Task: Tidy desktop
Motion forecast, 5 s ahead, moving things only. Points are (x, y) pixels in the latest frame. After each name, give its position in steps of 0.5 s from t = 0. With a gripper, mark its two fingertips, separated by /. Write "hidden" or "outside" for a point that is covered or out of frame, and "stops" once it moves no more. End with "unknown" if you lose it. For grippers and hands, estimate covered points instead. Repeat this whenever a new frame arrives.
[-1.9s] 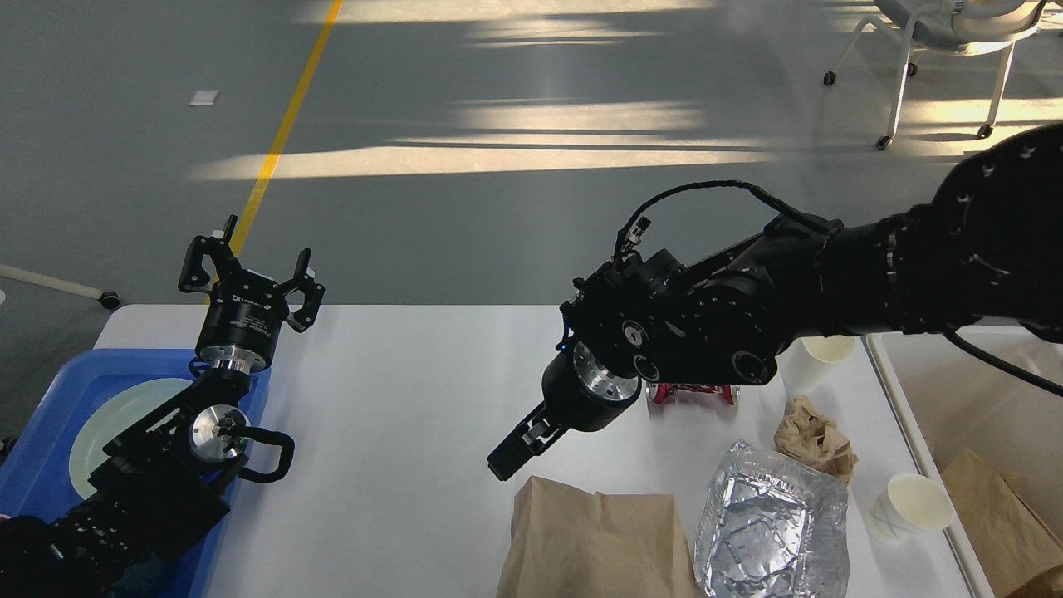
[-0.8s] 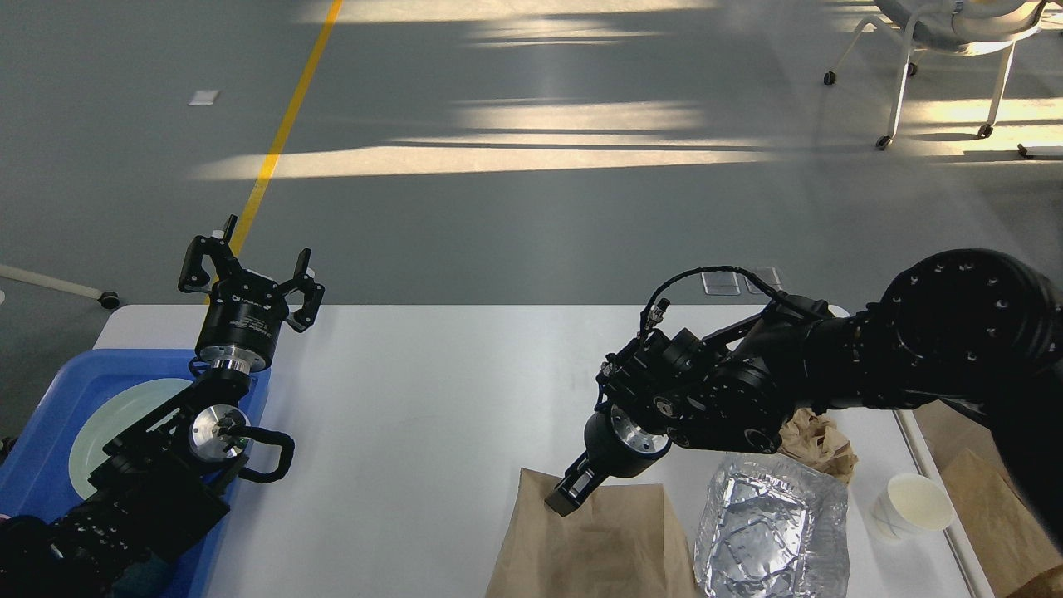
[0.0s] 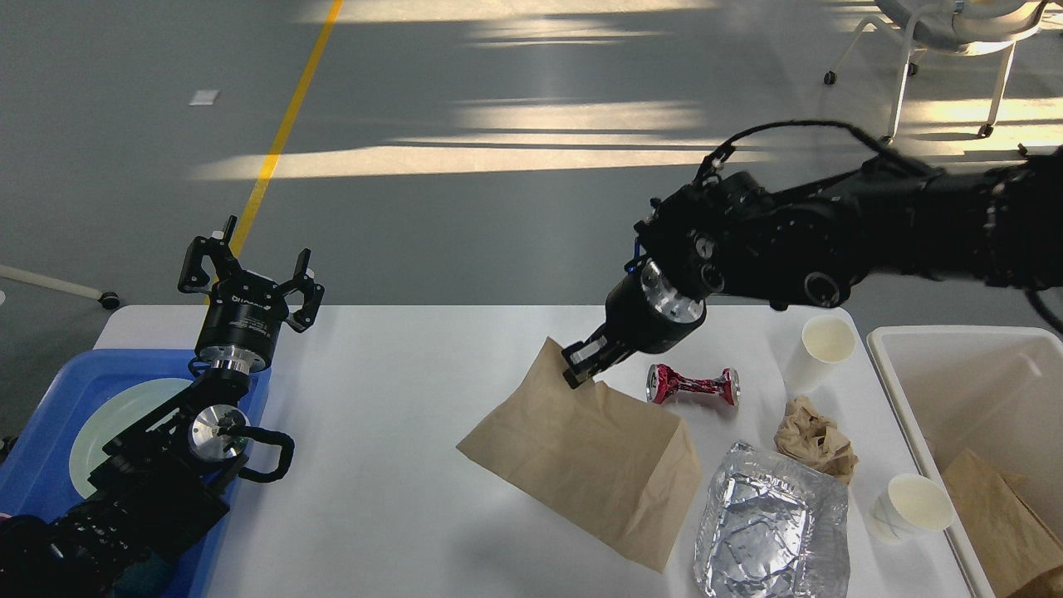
brown paper bag: (588, 453) (664, 205) (779, 36) (837, 180) (979, 348) (977, 428) (980, 490) (973, 467) stops
robot's right gripper: (567, 383)/(567, 383) (666, 87)/(666, 87) outside (878, 163)/(878, 163) (1012, 270)/(1012, 270) (1012, 295)/outside (893, 161)/(968, 180) outside outside (712, 183)/(784, 196) (746, 301)/(812, 311)

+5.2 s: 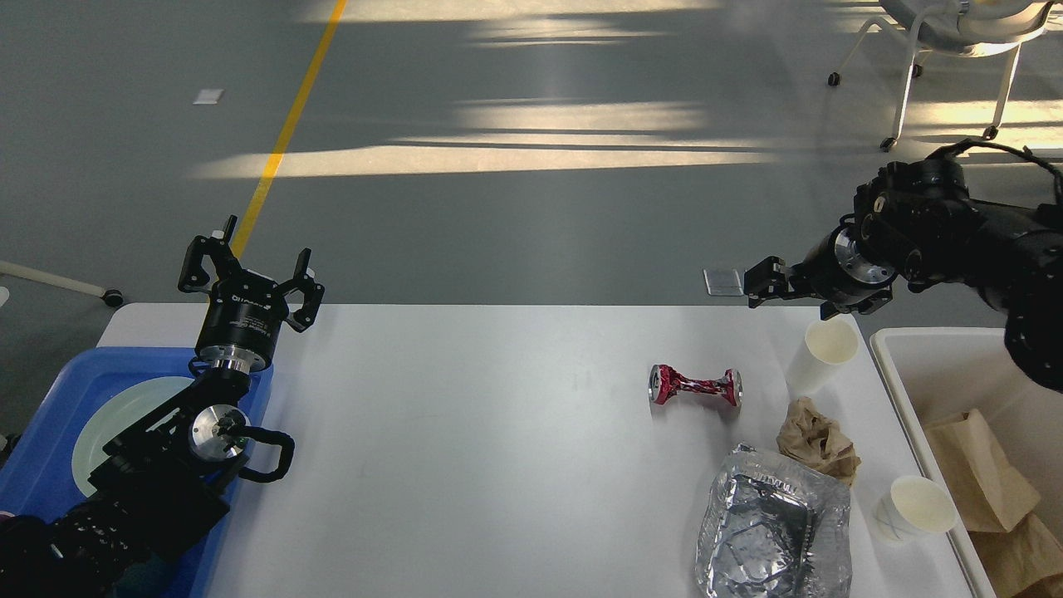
white paper cup: (819, 354) (819, 354) (819, 357) (819, 314) (819, 251) (819, 214) hidden hidden (935, 298) (958, 382) hidden
robot's right gripper: (750, 306)/(814, 317) (764, 325)/(826, 333) (763, 342)/(805, 349) (775, 354)/(775, 354) (776, 320)/(776, 320) (801, 82)/(801, 82) outside (798, 11)/(798, 11) (945, 297)/(947, 298) (941, 345)/(1017, 358) (896, 267)/(968, 283)

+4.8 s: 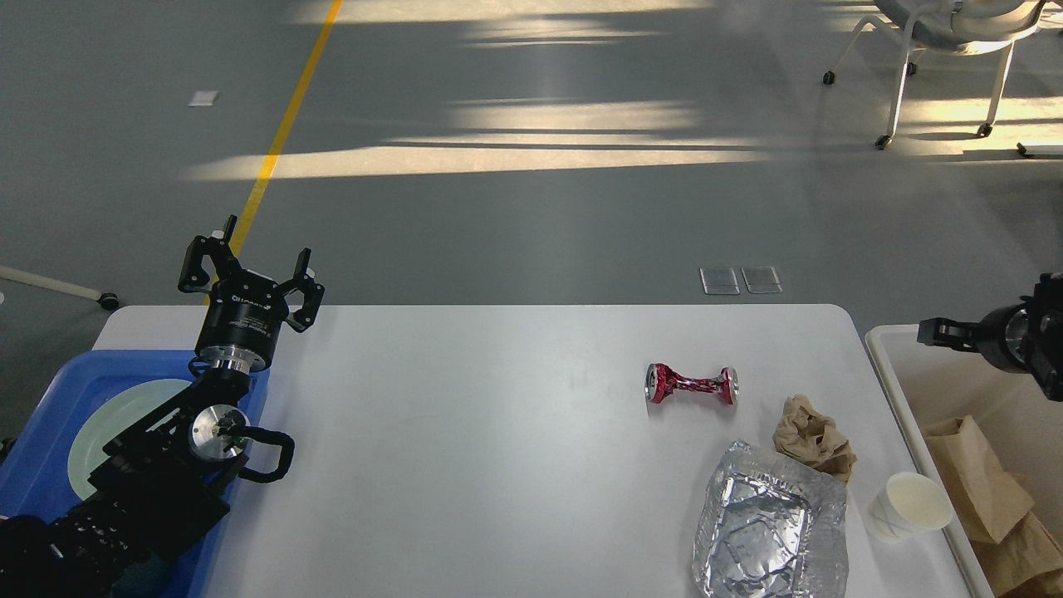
white paper cup: (910, 507) (910, 507) (910, 507) (910, 507) (910, 507) (910, 507) (910, 507) (914, 507) (927, 510) (932, 509) (932, 487)
robot's right gripper: (925, 328)/(999, 341) (847, 171)/(918, 196) (729, 20)/(812, 53) (712, 64)/(798, 85) (835, 346)/(915, 351) (874, 446)/(952, 456) (872, 473)/(946, 483) (861, 493)/(931, 505) (856, 491)/(921, 505) (885, 499)/(885, 499) (902, 485)/(902, 485)

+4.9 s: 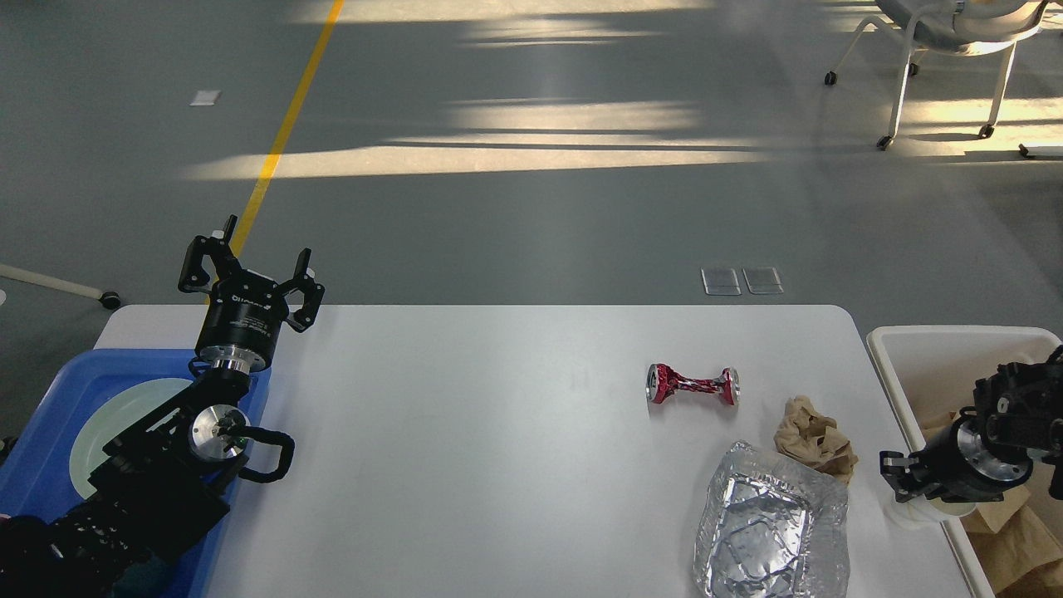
white paper cup: (928, 502) (940, 387) (897, 146) (892, 109) (929, 288) (928, 410) hidden hidden hidden hidden hidden
robot's right gripper: (898, 494)/(898, 494) (916, 326)/(916, 326) outside (860, 120)/(860, 120) (924, 319)/(962, 333) (927, 358)/(999, 381) (867, 270)/(931, 298) (803, 152)/(872, 182) (703, 16)/(783, 47) (716, 242)/(787, 257) (769, 369)/(835, 369)

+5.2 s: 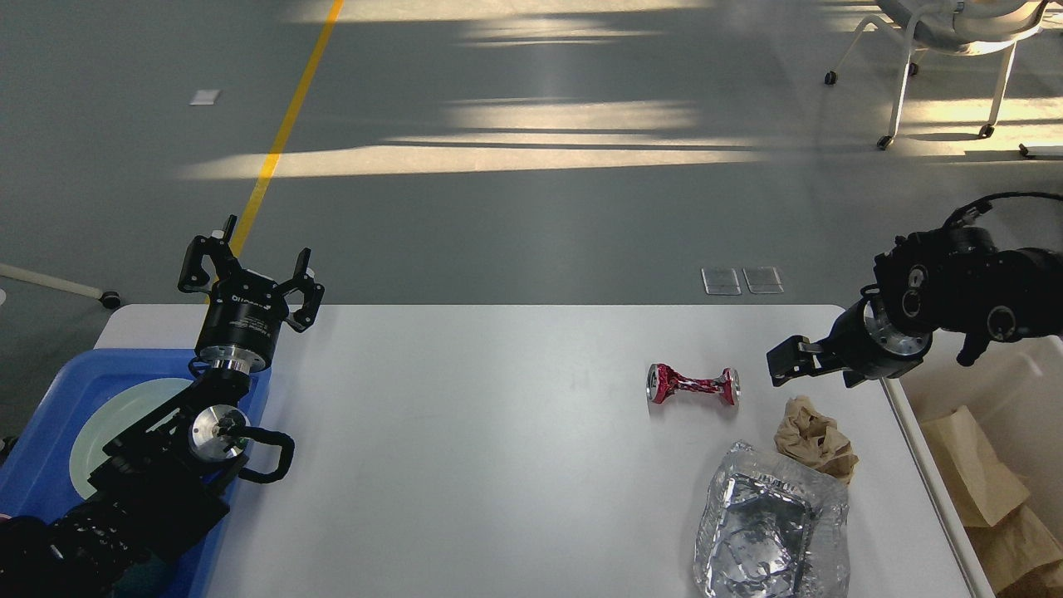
crumpled brown paper: (816, 442) (812, 450) (823, 458) (824, 430) (834, 260) (780, 47) (823, 106) (918, 318) (1020, 406) hidden hidden
robot's right gripper: (773, 383)/(836, 384) (773, 426)/(826, 428) (807, 435)/(807, 435) (804, 421)/(804, 421) (819, 244)/(819, 244) outside (807, 77)/(807, 77) (910, 313)/(910, 313) (995, 361)/outside (988, 373)/outside (885, 300)/(958, 323)

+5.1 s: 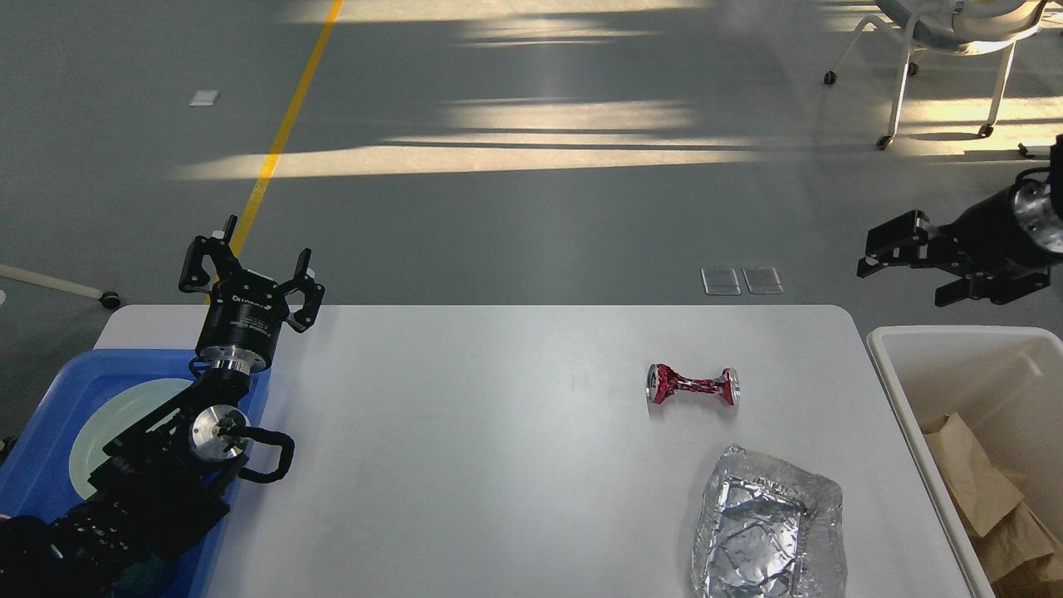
aluminium foil tray: (769, 535) (769, 535) (769, 535) (769, 535) (769, 535) (769, 535) (769, 535) (768, 533) (768, 487) (799, 282) (809, 8)
robot's right gripper: (857, 268)/(928, 295) outside/(874, 24) (723, 30)/(808, 54) (763, 316)/(834, 324) (788, 418)/(855, 415) (794, 473)/(858, 468) (792, 501)/(848, 496) (817, 492)/(817, 492) (819, 466)/(819, 466) (859, 277)/(859, 277) outside

